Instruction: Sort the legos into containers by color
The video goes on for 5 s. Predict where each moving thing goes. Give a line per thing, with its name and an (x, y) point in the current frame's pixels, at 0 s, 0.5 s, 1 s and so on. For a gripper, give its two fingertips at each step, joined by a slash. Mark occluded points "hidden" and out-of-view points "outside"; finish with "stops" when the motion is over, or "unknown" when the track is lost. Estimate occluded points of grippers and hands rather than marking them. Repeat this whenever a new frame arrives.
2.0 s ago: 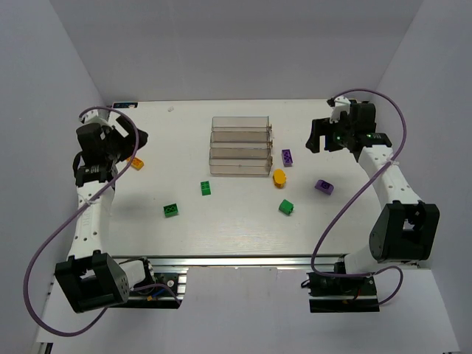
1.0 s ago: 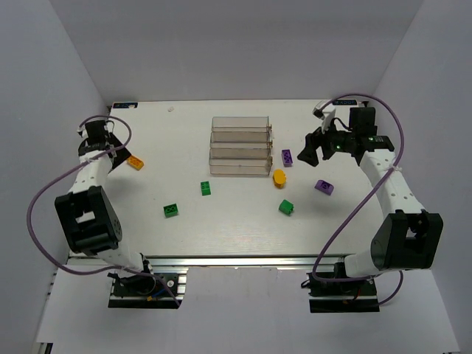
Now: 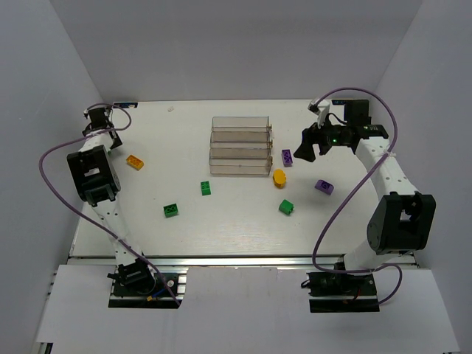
green square lego brick: hidden (111, 153) (162, 124) (214, 118) (226, 128) (227, 131) stops
robot's left gripper: (97, 153)/(111, 147) (103, 153)/(110, 149) (160, 121)/(167, 119) (219, 110)/(225, 109) (220, 123)/(228, 121) (217, 118)/(223, 117) (181, 153)/(196, 149) (177, 187)/(191, 181) (180, 187)/(194, 181) (180, 187)/(195, 181) (191, 179)/(204, 173)
robot's right gripper: (294, 154)/(307, 142) (295, 156)/(307, 144) (292, 155)/(293, 155) (286, 160)/(287, 158) (283, 165)/(290, 157) (270, 184)/(274, 169) (276, 203)/(283, 186) (280, 211)/(290, 194) (283, 215)/(294, 199) (284, 217)/(293, 204) (284, 214)/(288, 207)

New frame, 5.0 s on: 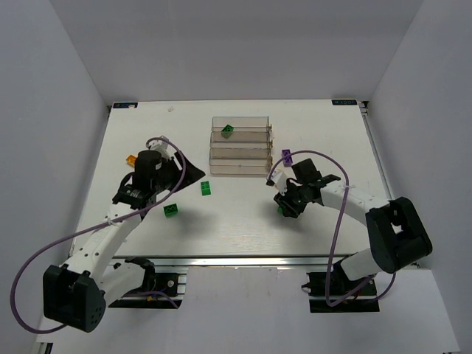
small green lego brick: (282, 209) (258, 178) (249, 180) (249, 179) (236, 160) (229, 126) (229, 118) (229, 120) (231, 125) stops
small green lego brick: hidden (263, 179) (255, 182) (255, 181) (261, 177) (266, 174) (266, 168) hidden hidden hidden (243, 136)
robot's left gripper: (191, 179)/(204, 173) (228, 175)/(238, 169) (247, 175)/(256, 171) (252, 175)/(257, 173) (246, 165)/(251, 164) (228, 122)/(234, 120) (226, 116)/(233, 113) (224, 117)/(232, 114) (219, 124)/(232, 119) (186, 130)/(204, 123) (169, 195)/(185, 181)
robot's right gripper: (284, 214)/(288, 207) (261, 187)/(262, 178) (251, 186)/(252, 178) (251, 184)/(252, 175) (253, 180)/(255, 171) (264, 178)/(267, 170) (264, 171)/(268, 164) (260, 149)/(266, 144) (250, 131)/(257, 128) (250, 123)/(257, 121) (247, 123)/(260, 119)

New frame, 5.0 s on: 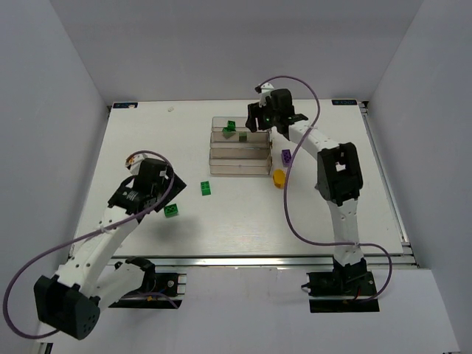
wide green lego brick: (171, 210) (171, 210) (171, 210) (176, 206) hidden hidden (249, 132) stops
robot's left gripper: (168, 198)/(183, 184) (160, 215)/(178, 203) (164, 213)/(181, 206) (174, 198)/(186, 194) (220, 109)/(230, 105) (227, 119)/(237, 115) (225, 120)/(236, 116) (173, 124)/(187, 117) (151, 185)/(163, 173) (140, 195)/(152, 183) (137, 203)/(148, 191)
robot's right gripper: (247, 124)/(259, 120) (252, 145)/(258, 129) (254, 155)/(259, 140) (256, 151)/(259, 145) (262, 157)/(262, 157) (265, 162)/(266, 158) (258, 174)/(260, 161) (239, 206)/(228, 186) (206, 178)/(206, 176) (204, 204)/(219, 190) (201, 193)/(217, 184)

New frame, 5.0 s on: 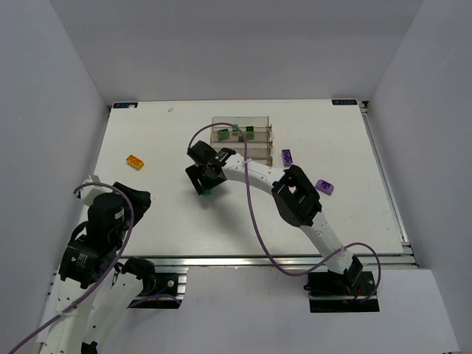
green rectangular lego brick: (206, 188) (201, 181) (231, 130) (253, 119) (252, 122) (260, 129) stops
orange rectangular lego brick: (135, 162) (135, 162) (135, 162) (135, 162) (135, 162) hidden hidden (135, 162) (137, 160) (167, 147) (215, 134)
robot's left gripper: (136, 204)/(147, 192) (137, 211)/(147, 198) (151, 211)/(162, 200) (155, 208)/(166, 196) (157, 205)/(169, 194) (168, 176)/(168, 176) (136, 175)/(154, 162) (129, 170)/(145, 160) (132, 160)/(138, 156) (168, 139)/(174, 136) (213, 133)/(217, 130)
robot's right gripper: (201, 192)/(216, 184) (199, 196)/(205, 191) (230, 118)/(236, 113) (252, 122)/(259, 119) (248, 119)/(258, 114) (269, 126)/(269, 126) (279, 162)/(286, 149) (280, 171)/(286, 158) (280, 169)/(286, 156) (282, 164)/(284, 159) (282, 163)/(282, 163)

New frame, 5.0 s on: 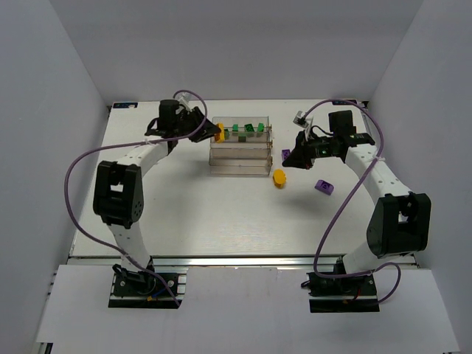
orange rectangular lego brick: (220, 133) (227, 141) (229, 151) stops
orange rounded lego brick: (280, 178) (280, 178) (280, 178) (280, 178) (282, 178) (275, 165) (256, 143) stops
purple lego brick: (324, 187) (324, 187) (324, 187) (324, 187) (324, 187) (324, 187) (324, 187) (324, 187) (324, 187) (324, 186) (310, 177)
robot's left gripper: (215, 133)/(219, 130) (223, 132)/(229, 128) (222, 132)/(228, 128) (196, 137)/(206, 133) (179, 171)/(190, 165) (177, 178)/(188, 172) (178, 179)/(188, 172) (184, 181)/(192, 175) (191, 186)/(198, 181) (192, 187)/(200, 183) (193, 190)/(200, 185)
robot's right gripper: (282, 163)/(283, 163) (282, 172)/(289, 163) (281, 176)/(290, 166) (275, 183)/(291, 173) (277, 182)/(286, 177) (283, 168)/(292, 161) (253, 145)/(258, 135) (251, 147)/(259, 134) (302, 160)/(318, 152) (317, 195)/(329, 183) (316, 183)/(320, 177)

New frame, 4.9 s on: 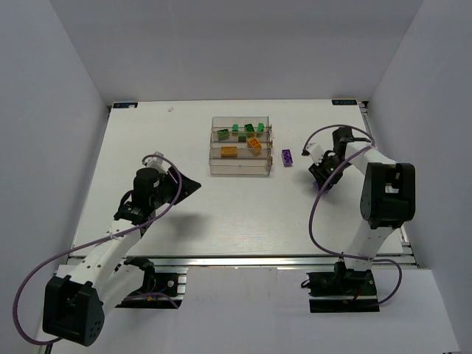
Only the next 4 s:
purple lego brick: (322, 186) (273, 148) (255, 155) stops
purple lego brick: (287, 158) (287, 158) (287, 158) (287, 158) (288, 157) (289, 150) (277, 142) (249, 154) (251, 167)
robot's right gripper: (321, 190)/(325, 184) (272, 150)/(274, 143) (255, 160)/(259, 148) (280, 134)/(280, 134) (280, 155)/(296, 149) (286, 153)/(293, 151) (271, 130)/(276, 124) (246, 157)/(250, 145) (250, 144)/(262, 128)

